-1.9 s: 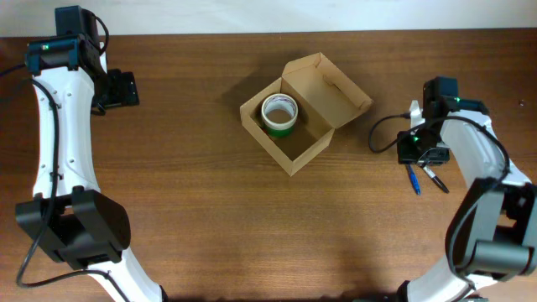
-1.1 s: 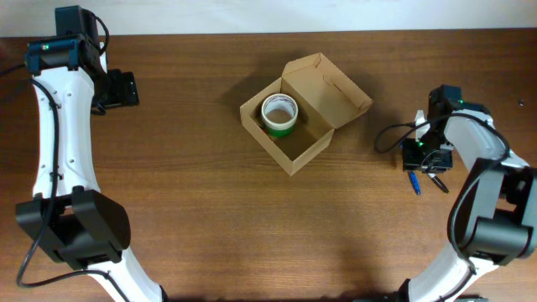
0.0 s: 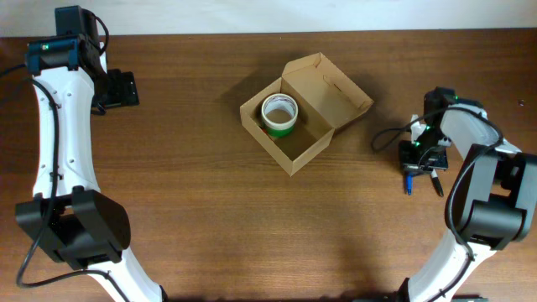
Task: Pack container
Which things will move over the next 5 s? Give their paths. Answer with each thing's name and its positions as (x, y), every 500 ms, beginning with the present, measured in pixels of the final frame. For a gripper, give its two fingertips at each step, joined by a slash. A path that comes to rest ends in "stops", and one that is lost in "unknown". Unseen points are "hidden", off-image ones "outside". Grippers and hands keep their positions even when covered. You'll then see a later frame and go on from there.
blue pen: (409, 170) (368, 119) (321, 85) (281, 106) (276, 126) (275, 137) stops
robot's right gripper: (408, 175)/(409, 175) (404, 104)/(404, 104) (311, 82)/(311, 82) (277, 112)/(277, 112) (277, 131)/(278, 131) (274, 139)/(274, 139) (270, 143)/(279, 137) (331, 87)/(345, 81) (464, 100)/(482, 99) (432, 161)/(446, 159) (420, 168)/(434, 166)

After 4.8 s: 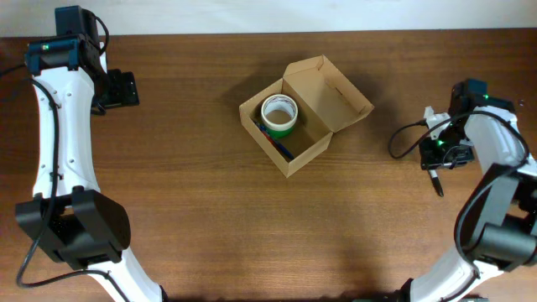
black and grey marker: (432, 171) (431, 171) (426, 169) (433, 120) (341, 87) (291, 101) (280, 117) (277, 133) (275, 140) stops
robot's right gripper: (423, 168)/(437, 166) (421, 172)/(435, 170) (426, 171)/(427, 171) (434, 118)/(434, 118) (330, 72)/(330, 72) (282, 98)/(282, 98) (277, 114)/(278, 114) (277, 133)/(277, 133) (270, 138)/(271, 138) (267, 139)/(272, 135) (280, 133)/(288, 127)

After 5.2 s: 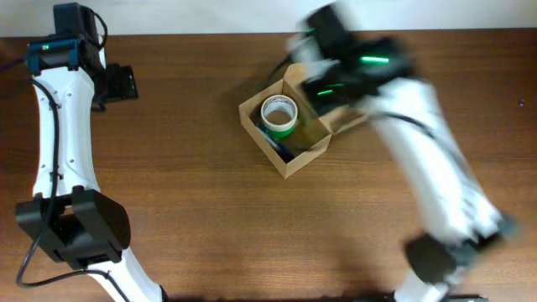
blue pen: (275, 142) (275, 142) (275, 142) (277, 140) (279, 134) (276, 133) (276, 132) (281, 131) (286, 131) stops
black and grey marker: (274, 143) (274, 143) (274, 143) (276, 142) (277, 136) (275, 134) (275, 132) (281, 132) (286, 132) stops
cardboard box with lid: (304, 117) (304, 117) (303, 116) (297, 111) (284, 100) (280, 99) (278, 98) (282, 97) stops
white and green tape roll: (279, 116) (279, 116) (279, 116) (275, 114) (265, 111) (262, 111) (260, 111) (264, 111) (268, 112) stops
robot's left gripper: (81, 99)/(127, 91) (99, 90)/(142, 80) (107, 88)/(149, 78) (111, 90)/(154, 81) (112, 90)/(154, 83) (163, 89)/(196, 85) (194, 117)/(211, 113) (221, 123)/(226, 122) (239, 130)/(244, 130) (214, 97)/(222, 94) (230, 82)/(236, 77)
robot's right gripper: (321, 94)/(333, 87) (429, 97)/(442, 99) (376, 140)/(384, 143) (349, 114)/(352, 115) (319, 107)/(322, 108) (335, 109)/(338, 110) (338, 109)/(341, 111) (352, 116)/(354, 118) (353, 119)/(355, 120) (347, 90)/(348, 91) (338, 85)/(339, 86)

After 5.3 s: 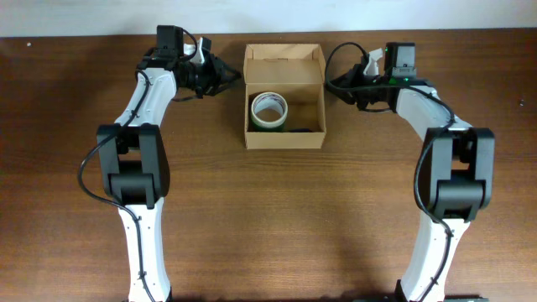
cardboard box with lid: (285, 96) (285, 92) (285, 88) (284, 83) (283, 86) (282, 89) (281, 88) (285, 83) (289, 79) (287, 79) (280, 86)
robot's left gripper: (235, 80)/(240, 74) (240, 71)/(243, 64) (240, 65)/(243, 58) (240, 65)/(243, 58) (235, 70)/(237, 66) (240, 78)/(240, 78) (243, 67)/(243, 66) (250, 59)/(251, 58) (253, 53)/(253, 52) (254, 52)/(255, 51) (257, 50)/(257, 50)
robot's right gripper: (326, 85)/(327, 86) (322, 78)/(322, 78) (319, 72)/(320, 72) (317, 69)/(317, 70) (318, 69)/(318, 69) (319, 69)/(319, 70) (322, 76)/(323, 77) (326, 78)/(326, 78) (329, 71)/(330, 71) (327, 60)/(327, 60) (322, 64)/(322, 64)

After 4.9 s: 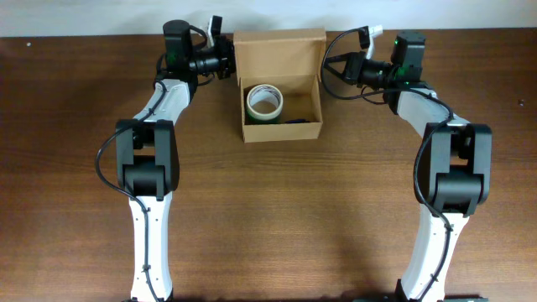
blue pen: (285, 122) (284, 122) (283, 122) (280, 122) (274, 123) (274, 123) hidden hidden hidden hidden hidden
black and grey marker: (284, 123) (284, 123) (282, 123) (279, 123) (274, 125) (274, 125) hidden hidden hidden hidden hidden
cardboard box with lid: (280, 85) (278, 89) (277, 89) (272, 92) (265, 97) (266, 102) (267, 109) stops
white and green tape roll: (264, 104) (262, 105) (261, 105) (256, 108) (250, 112) (250, 112) hidden hidden hidden hidden hidden
robot's left gripper: (257, 51)/(257, 51) (258, 36)/(258, 36) (265, 38)/(265, 38) (264, 48)/(264, 48) (265, 56)/(265, 56) (264, 69)/(264, 69) (272, 89)/(272, 89) (256, 65)/(257, 65) (238, 45)/(239, 45) (227, 51)/(228, 51) (217, 61)/(218, 61)
robot's right gripper: (322, 63)/(322, 63) (320, 64)/(320, 64) (319, 55)/(319, 55) (317, 52)/(317, 52) (304, 52)/(304, 52) (309, 41)/(309, 41) (315, 39)/(315, 39) outside outside outside (310, 46)/(310, 46)

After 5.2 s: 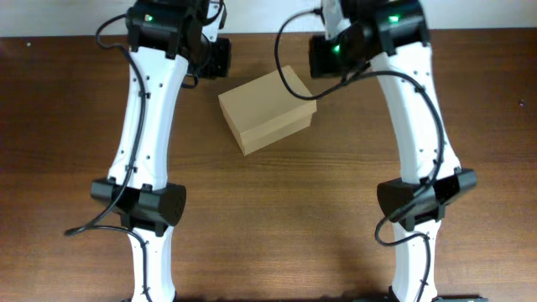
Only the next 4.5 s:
robot's left gripper: (216, 70)/(217, 70) (220, 105)/(221, 105) (216, 104)/(217, 104) (212, 101)/(213, 101) (207, 101)/(208, 101) (217, 104)/(219, 104) (221, 104)/(222, 104) (224, 110)/(226, 110) (231, 118)/(232, 118) (231, 119)/(233, 119)
robot's right gripper: (313, 73)/(313, 73) (310, 102)/(310, 102) (326, 87)/(326, 87) (315, 106)/(315, 106) (312, 115)/(312, 115) (313, 102)/(313, 102) (308, 97)/(308, 96) (302, 100)/(302, 100) (303, 109)/(303, 109) (303, 112)/(303, 112)

